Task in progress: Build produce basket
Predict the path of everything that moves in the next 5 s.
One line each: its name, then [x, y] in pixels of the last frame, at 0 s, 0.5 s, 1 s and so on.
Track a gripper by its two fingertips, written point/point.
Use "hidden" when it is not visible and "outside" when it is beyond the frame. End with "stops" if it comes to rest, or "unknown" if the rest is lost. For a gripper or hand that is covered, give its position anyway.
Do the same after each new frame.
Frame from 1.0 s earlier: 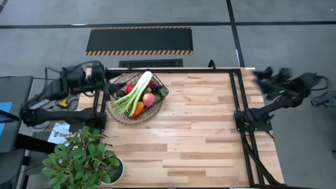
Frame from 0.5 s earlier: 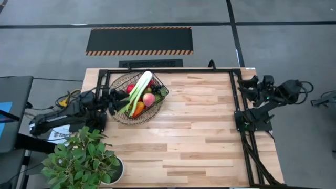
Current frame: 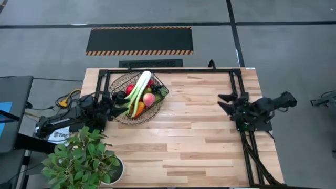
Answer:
robot's left gripper: [130, 102]/[129, 108] [131, 104]/[129, 111] [132, 110]/[129, 119] stops
robot's right gripper: [219, 101]/[219, 94] [212, 99]/[215, 93] [212, 96]/[215, 90] stops

